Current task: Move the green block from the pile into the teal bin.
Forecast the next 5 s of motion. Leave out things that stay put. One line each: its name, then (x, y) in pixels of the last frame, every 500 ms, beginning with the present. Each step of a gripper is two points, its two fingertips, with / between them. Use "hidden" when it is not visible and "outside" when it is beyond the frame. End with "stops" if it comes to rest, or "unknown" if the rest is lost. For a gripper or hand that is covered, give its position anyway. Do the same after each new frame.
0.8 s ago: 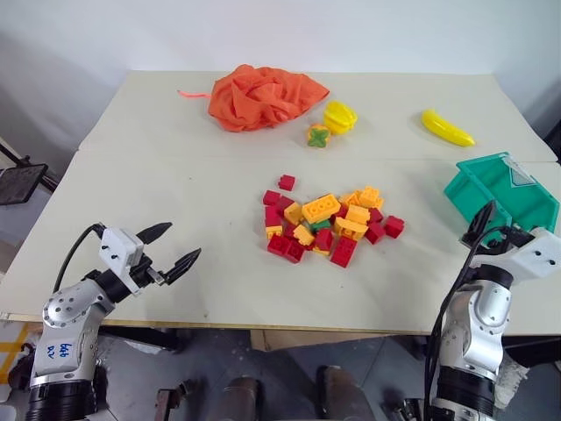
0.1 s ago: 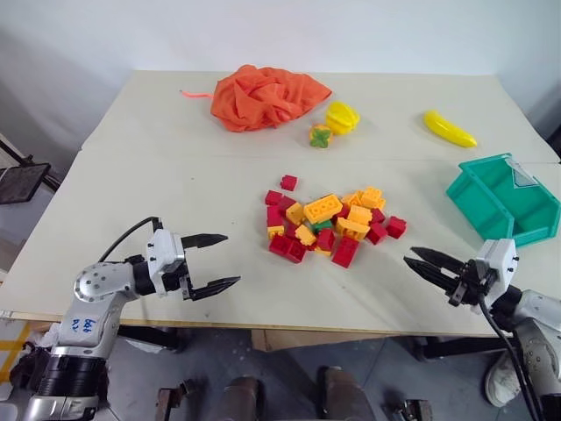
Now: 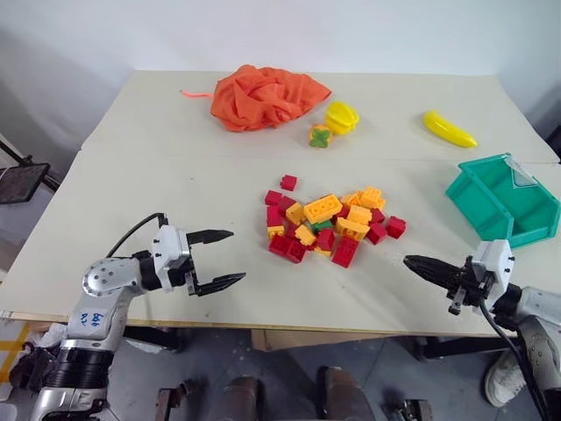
green block: (322, 224) hidden (318, 220) (321, 221) (320, 221) (320, 221) (316, 220) (315, 219) (312, 222) stops
long yellow block: (323, 208) (322, 204) (317, 188) (317, 179) (316, 178) (317, 178) (314, 178) stops
small yellow block: (305, 234) (296, 224) (297, 201) (303, 189) (302, 189) (302, 189) (299, 189) stops
small red block: (325, 239) (317, 238) (313, 237) (315, 237) (315, 237) (317, 237) (318, 233) (318, 229) (317, 240) (316, 247) (318, 247)
square red block: (376, 232) hidden (373, 233) (383, 235) (396, 239) (405, 242) (401, 240) stops
left gripper: (234, 233)/(246, 274) (218, 219)/(236, 253) (213, 214)/(234, 245) (213, 213)/(234, 245) (211, 214)/(230, 247) (213, 220)/(231, 254) (219, 224)/(236, 259) (221, 222)/(238, 257) stops
right gripper: (403, 261)/(405, 256) (325, 230)/(327, 226) (309, 205)/(310, 201) (362, 218)/(363, 215) (384, 234)/(391, 215) (352, 234)/(356, 201) (323, 229)/(317, 203) (323, 225)/(318, 206) (316, 236)/(314, 207) (306, 237)/(312, 204) (302, 229)/(310, 204)

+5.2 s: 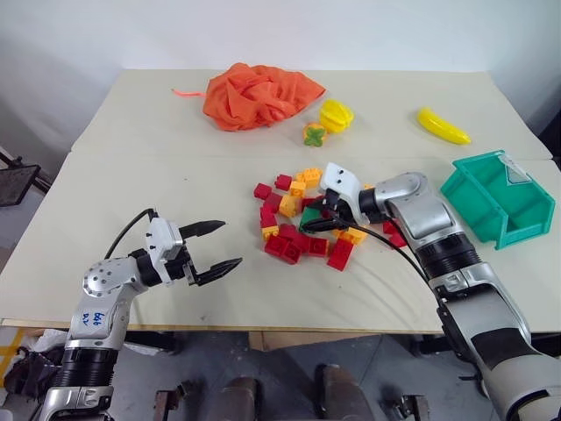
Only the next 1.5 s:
left gripper: (226, 223)/(243, 258) (231, 218)/(248, 256) (229, 215)/(246, 253) (226, 211)/(244, 249)
right gripper: (301, 226)/(308, 205) (340, 213)/(352, 189) (388, 210)/(407, 183) (435, 207)/(462, 176)

